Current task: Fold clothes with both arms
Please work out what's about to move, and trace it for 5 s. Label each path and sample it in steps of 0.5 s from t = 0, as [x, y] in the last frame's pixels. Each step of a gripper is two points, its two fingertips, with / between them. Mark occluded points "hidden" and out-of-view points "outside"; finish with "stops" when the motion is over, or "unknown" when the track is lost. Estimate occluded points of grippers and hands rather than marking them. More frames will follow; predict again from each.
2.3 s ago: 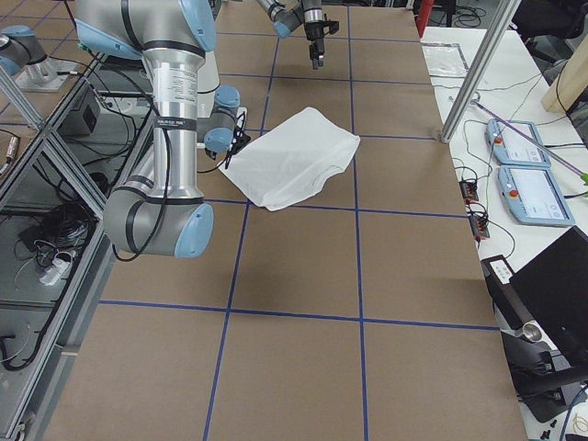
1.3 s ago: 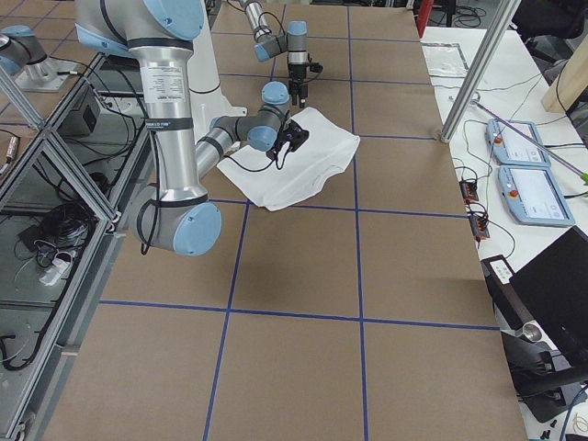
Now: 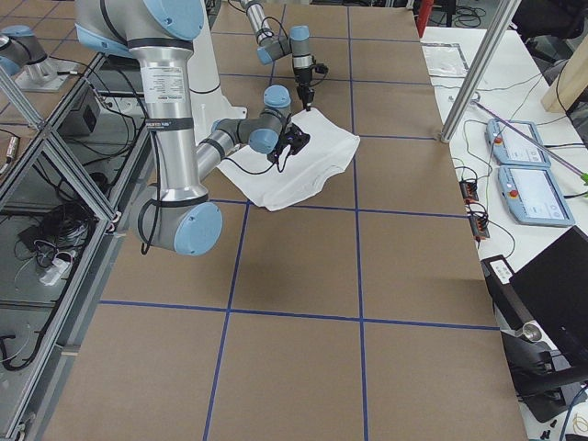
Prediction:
white cloth garment: [291, 158] [304, 152] [318, 145] [336, 139] [343, 137] stops
robot's left gripper: [307, 111]/[309, 112] [318, 108]/[318, 108] [358, 105]/[358, 105] [390, 105]/[391, 105] [399, 108]/[400, 108] [395, 87]/[399, 89] [390, 80]/[394, 81] stops
robot's right gripper: [293, 149]/[277, 163] [293, 148]/[277, 163] [294, 148]/[279, 163] [300, 143]/[285, 159] [299, 142]/[286, 158] [296, 138]/[287, 154] [289, 135]/[288, 148] [286, 144]/[290, 154] [284, 148]/[288, 157] [290, 157]/[295, 165] [287, 155]/[287, 166]

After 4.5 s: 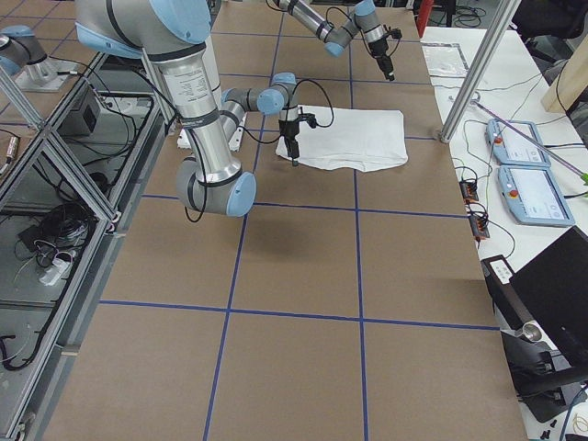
robot's left gripper: [389, 79]/[392, 81] [389, 79]/[393, 80] [389, 79]/[393, 80] [389, 78]/[393, 80] [388, 78]/[392, 79] [388, 78]/[391, 79] [387, 77]/[391, 78] [359, 81]/[363, 80] [311, 94]/[316, 93] [284, 107]/[288, 108] [281, 109]/[285, 110]
robot's right gripper: [290, 158]/[295, 166] [287, 154]/[287, 165] [290, 141]/[277, 154] [291, 143]/[274, 154] [290, 147]/[275, 156] [285, 151]/[280, 154] [283, 149]/[282, 150] [280, 144]/[279, 144] stops

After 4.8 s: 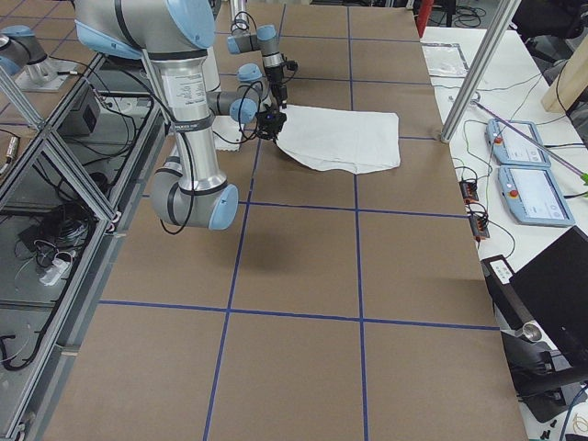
white cloth garment: [338, 139] [333, 138] [327, 137] [322, 135] [316, 133] [322, 134] [331, 135] stops
robot's left gripper: [281, 108]/[285, 110] [282, 109]/[283, 110] [271, 106]/[271, 106] [255, 92]/[255, 93] [266, 78]/[266, 78] [308, 81]/[309, 81] [334, 88]/[334, 88] [363, 89]/[366, 91] [376, 70]/[378, 74] [378, 30]/[376, 34] outside/[370, 5]
robot's right gripper: [277, 143]/[276, 143] [276, 143]/[275, 143] [266, 141]/[266, 142] [253, 134]/[252, 134] [278, 120]/[277, 121] [315, 122]/[315, 122] [342, 132]/[341, 133] [377, 149]/[371, 158] [397, 169]/[391, 188] [407, 223]/[407, 248] [376, 274]/[380, 306]

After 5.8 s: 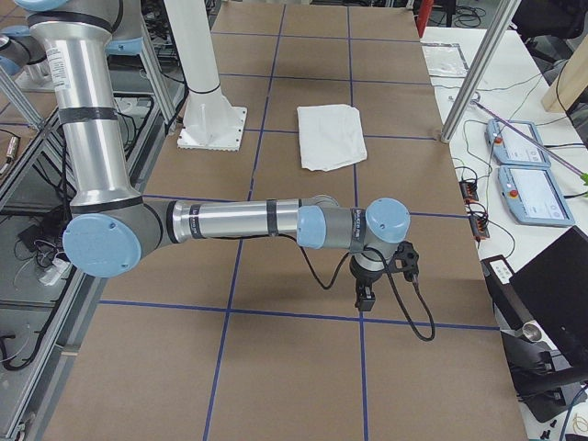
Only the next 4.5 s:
robot's right gripper: [355, 273]/[359, 305] [351, 270]/[356, 302] [344, 274]/[347, 306] [342, 272]/[346, 304] [344, 267]/[348, 298] [344, 264]/[348, 295] [343, 264]/[348, 295] stops

